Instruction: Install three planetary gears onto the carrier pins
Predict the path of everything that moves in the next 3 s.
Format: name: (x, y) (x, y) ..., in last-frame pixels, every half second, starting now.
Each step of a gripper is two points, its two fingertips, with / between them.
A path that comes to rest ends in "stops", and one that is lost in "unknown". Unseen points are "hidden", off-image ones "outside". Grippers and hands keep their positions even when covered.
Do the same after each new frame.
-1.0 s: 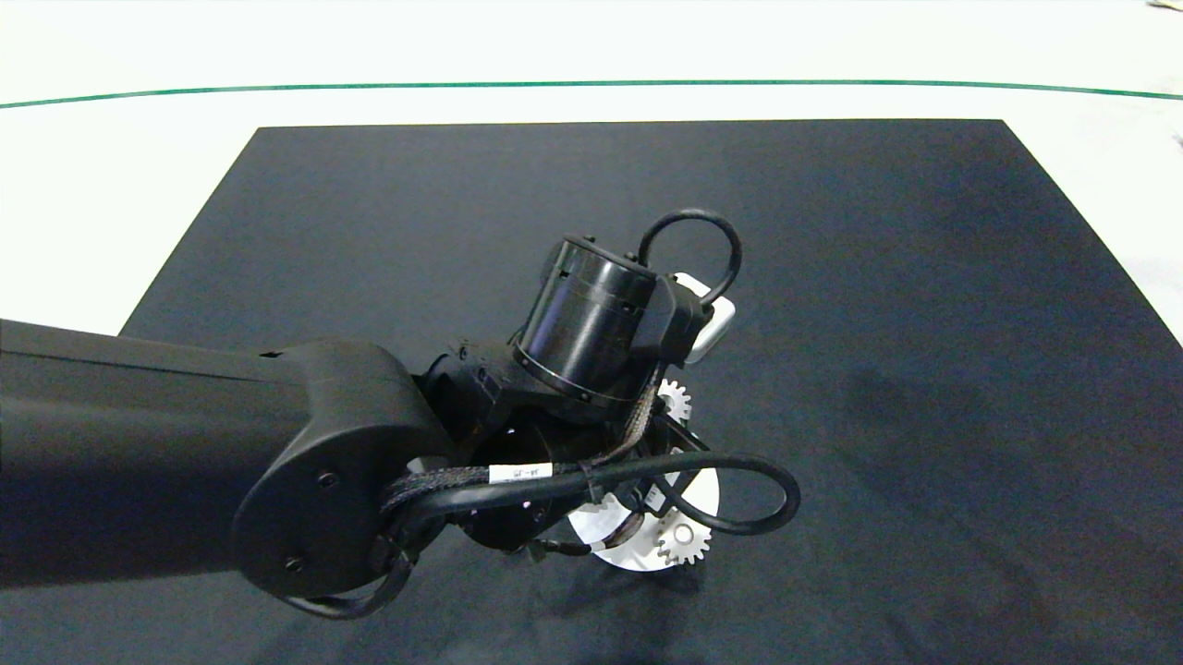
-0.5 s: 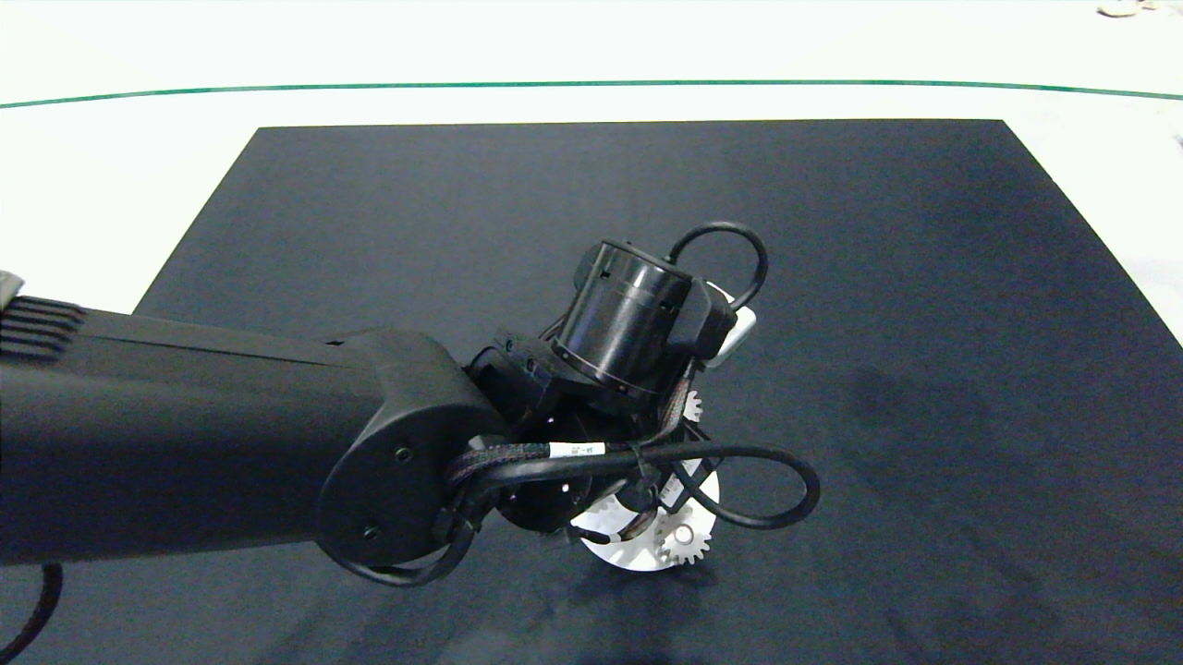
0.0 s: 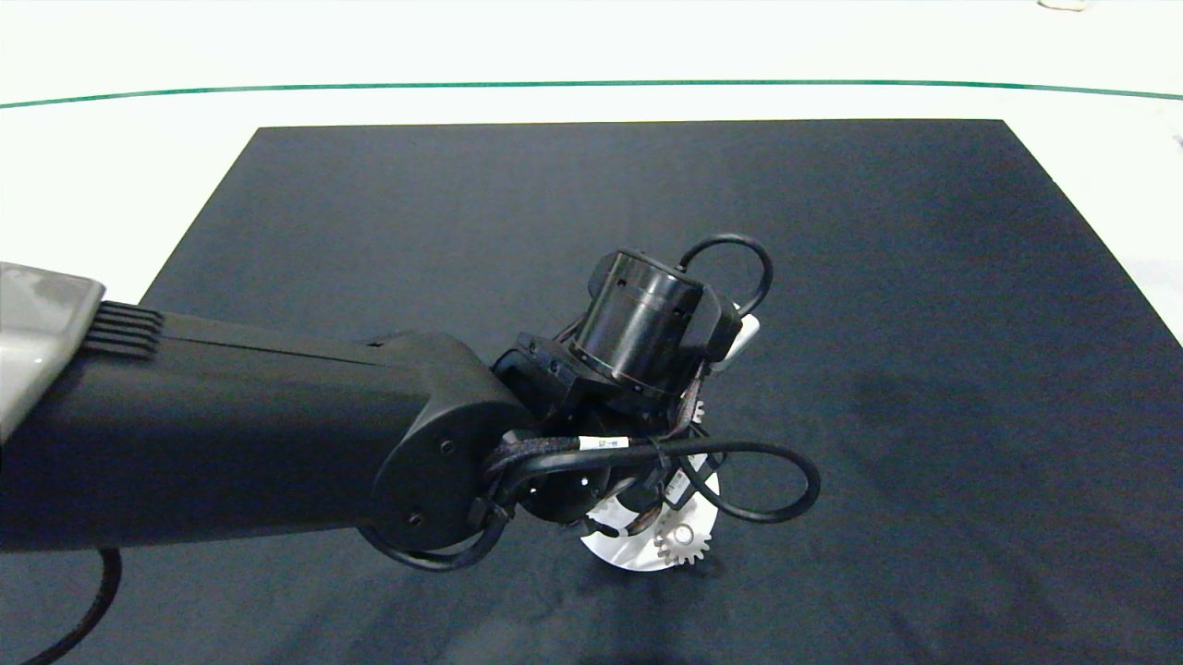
robot's left gripper: (672, 413)/(684, 424) (665, 421)/(676, 432) (663, 417)/(674, 428) (623, 385)/(701, 460) (622, 384)/(703, 462) (513, 322)/(607, 394) (86, 262)/(245, 307)

